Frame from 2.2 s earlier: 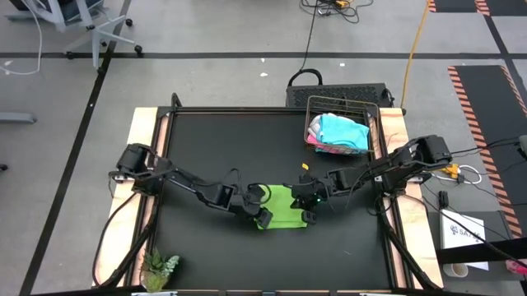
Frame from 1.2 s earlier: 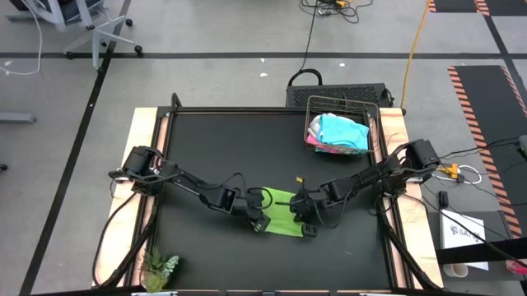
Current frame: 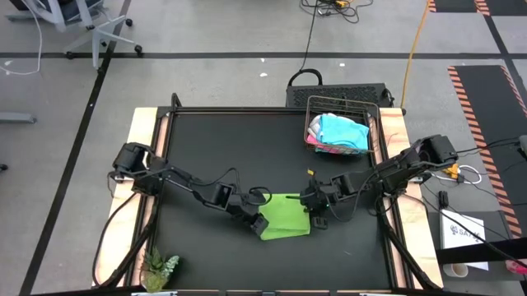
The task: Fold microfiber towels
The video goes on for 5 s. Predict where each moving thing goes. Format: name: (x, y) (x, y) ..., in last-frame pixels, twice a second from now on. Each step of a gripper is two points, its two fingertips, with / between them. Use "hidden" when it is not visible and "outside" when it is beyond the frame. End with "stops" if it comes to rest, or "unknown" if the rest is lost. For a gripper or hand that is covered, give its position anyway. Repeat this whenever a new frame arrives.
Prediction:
robot's left gripper: (265, 224)/(267, 226) (268, 214)/(274, 220) (259, 212)/(264, 216) (257, 211)/(262, 216) (262, 204)/(267, 208) (255, 204)/(261, 208) (256, 194)/(261, 197) (249, 201)/(256, 204) (249, 203)/(255, 206) (255, 206)/(265, 210) (258, 202)/(267, 206)
robot's right gripper: (304, 212)/(304, 212) (303, 216)/(303, 216) (306, 229)/(306, 229) (308, 232)/(308, 232) (299, 215)/(299, 215) (300, 208)/(300, 208) (298, 203)/(298, 203) (308, 197)/(308, 197) (315, 200)/(315, 198) (313, 206)/(316, 201) (310, 206)/(313, 202)

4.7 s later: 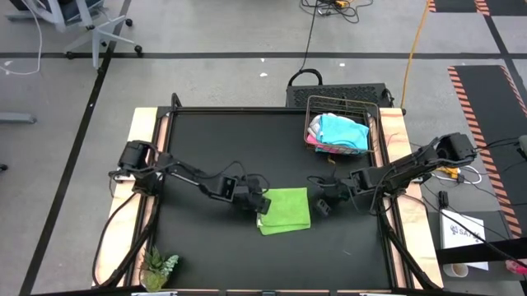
green microfiber towel: (283, 210) (283, 210) (283, 211) (282, 212) (282, 212) (283, 207) (292, 183) (300, 159) (309, 138) (322, 128) (335, 118)
robot's left gripper: (256, 202)/(266, 206) (258, 202)/(267, 206) (259, 202)/(268, 205) (257, 201)/(266, 204) (261, 204)/(269, 208) (266, 204)/(267, 204) (274, 199)/(274, 199) (285, 158)/(285, 158) (304, 129)/(304, 129) (324, 121)/(324, 121) (322, 110)/(322, 110)
robot's right gripper: (313, 207)/(316, 202) (309, 205)/(313, 200) (301, 208)/(304, 204) (298, 210)/(301, 206) (298, 210)/(301, 206) (299, 208)/(299, 208) (292, 206)/(292, 206) (299, 176)/(299, 176) (313, 150)/(313, 150) (336, 129)/(336, 129) (358, 121)/(358, 121)

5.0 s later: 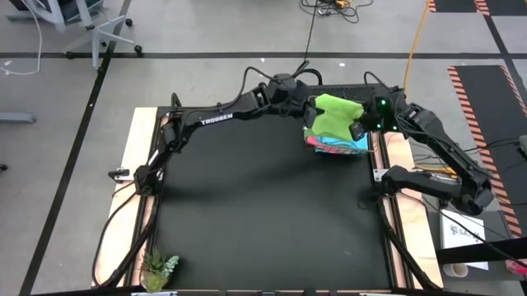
green microfiber towel: (335, 118) (336, 122) (337, 126) (337, 128) stops
robot's left gripper: (322, 110)/(322, 110) (325, 110)/(325, 110) (324, 121)/(325, 121) (320, 120)/(322, 122) (311, 125)/(315, 130) (294, 131)/(298, 139) (265, 148)/(270, 156) (232, 146)/(232, 146) (231, 162)/(231, 162) (222, 161)/(222, 161) (220, 162)/(220, 162)
robot's right gripper: (358, 121)/(358, 121) (360, 120)/(360, 119) (358, 129)/(358, 129) (359, 128)/(359, 128) (360, 127)/(360, 127) (359, 131)/(365, 129) (350, 125)/(356, 123) (353, 131)/(353, 131) (351, 151)/(351, 151) (331, 160)/(331, 160) (316, 168)/(316, 168)

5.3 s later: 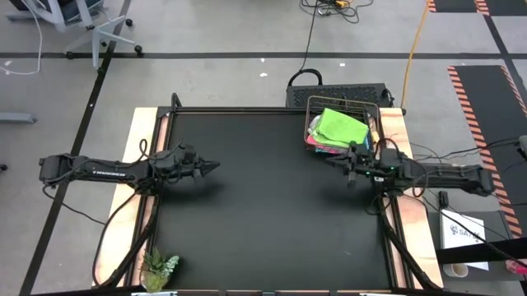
robot's left gripper: (221, 164)/(221, 164) (220, 159)/(220, 159) (217, 159)/(217, 159) (211, 165)/(211, 165) (209, 160)/(209, 160) stops
robot's right gripper: (325, 161)/(325, 161) (334, 162)/(334, 162) (335, 159)/(335, 159) (335, 157)/(335, 157) (333, 160)/(333, 160) stops

